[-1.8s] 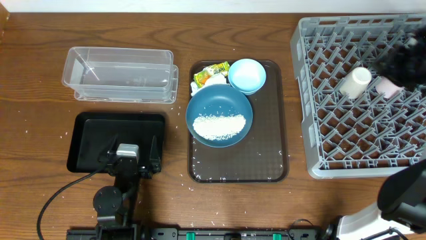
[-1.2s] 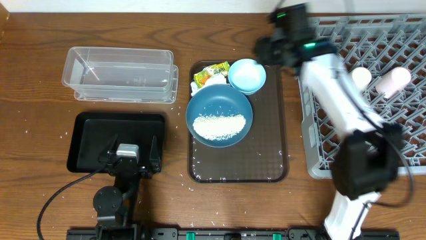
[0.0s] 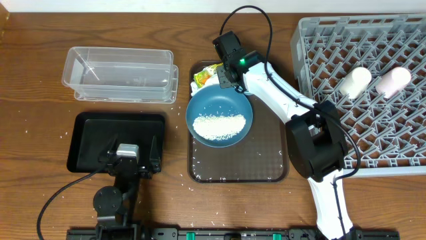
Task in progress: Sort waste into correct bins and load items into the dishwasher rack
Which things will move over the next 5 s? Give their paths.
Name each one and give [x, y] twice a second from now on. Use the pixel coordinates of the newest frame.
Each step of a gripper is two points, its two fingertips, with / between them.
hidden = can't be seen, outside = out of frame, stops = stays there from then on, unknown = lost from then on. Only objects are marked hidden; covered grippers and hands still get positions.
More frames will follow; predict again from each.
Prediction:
small light blue bowl: [247, 76] [247, 76] [299, 54] [352, 32] [368, 23] [365, 28] [371, 35] [376, 41] [375, 46] [374, 52] [374, 52]
robot's right gripper: [229, 76]/[236, 75] [231, 78]/[234, 78] [234, 61]/[234, 61] [342, 5]/[342, 5] [373, 13]/[373, 13] [372, 16]/[372, 16] [381, 26]/[381, 26] [403, 38]/[404, 43] [418, 39]/[420, 43] [378, 38]/[379, 39] [386, 56]/[386, 56]

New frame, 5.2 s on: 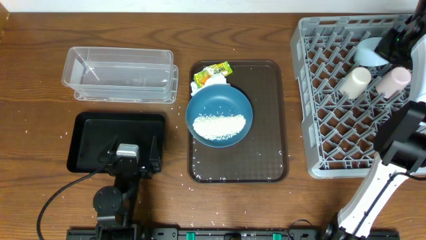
robot's right gripper: [385, 53]/[385, 53] [385, 32]/[385, 32] [388, 51]/[388, 51] [383, 33]/[383, 33] [375, 51]/[375, 51] [400, 46]/[400, 46] [353, 41]/[358, 43] [262, 46]/[290, 48] [248, 55]/[279, 50] [315, 49]/[346, 59] [324, 53]/[353, 68]

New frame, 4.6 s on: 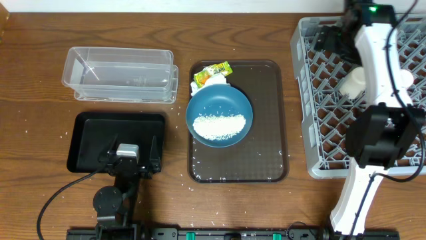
robot's left gripper: [120, 135]/[155, 138] [120, 135]/[155, 138] [120, 135]/[155, 138] [121, 134]/[156, 137] [148, 133]/[184, 160] [151, 93]/[181, 111] [197, 90]/[216, 100] [223, 99]/[254, 115] [245, 111]/[271, 125] [236, 114]/[255, 119] [245, 121]/[260, 125]
robot's right gripper: [323, 49]/[354, 60] [332, 47]/[361, 64] [425, 32]/outside outside stops

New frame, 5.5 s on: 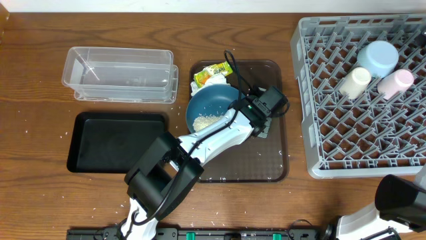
large blue plate: [219, 115] [219, 115] [216, 114] [208, 109] [200, 105] [188, 104] [167, 109] [154, 112] [152, 115] [150, 118] [144, 121]
pile of white rice: [219, 127] [219, 127] [219, 127] hidden hidden hidden hidden [146, 129] [140, 135] [134, 141] [129, 146]
robot's left gripper: [247, 121]/[258, 124] [247, 123]/[254, 125] [249, 123]/[250, 123] [250, 122]/[251, 123] [250, 117]/[250, 118] [207, 97]/[208, 97] [184, 90]/[185, 90] [168, 91]/[168, 90] [154, 93]/[155, 92] [158, 99]/[158, 98] [143, 97]/[143, 97]

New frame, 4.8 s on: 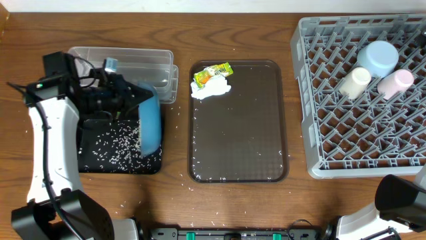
large blue plate: [149, 120] [137, 121] [130, 128] [115, 129] [116, 131] [120, 131] [123, 131] [122, 127] [131, 115] [158, 103] [198, 113]
robot's left gripper: [151, 95]/[151, 94] [134, 97]/[134, 96] [119, 103]/[119, 103] [97, 108]/[97, 107] [98, 110]/[98, 109] [103, 112]/[103, 111] [109, 111]/[109, 111] [108, 111]/[108, 111] [132, 109]/[132, 109] [187, 99]/[187, 99] [255, 119]/[256, 120]

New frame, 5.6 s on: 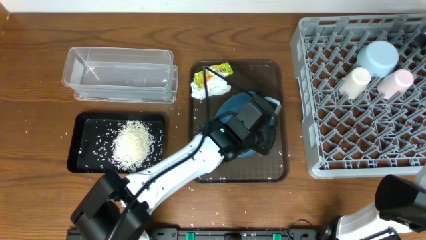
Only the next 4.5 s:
large blue plate: [246, 125] [249, 134] stops
robot's left gripper: [270, 135]/[273, 136] [265, 132]/[282, 140] [217, 86]/[242, 93] [211, 66]/[236, 75] [205, 78]/[227, 84] [210, 90]/[222, 93] [214, 68]/[216, 68] [204, 76]/[221, 79] [210, 94]/[217, 95] [212, 71]/[213, 72]

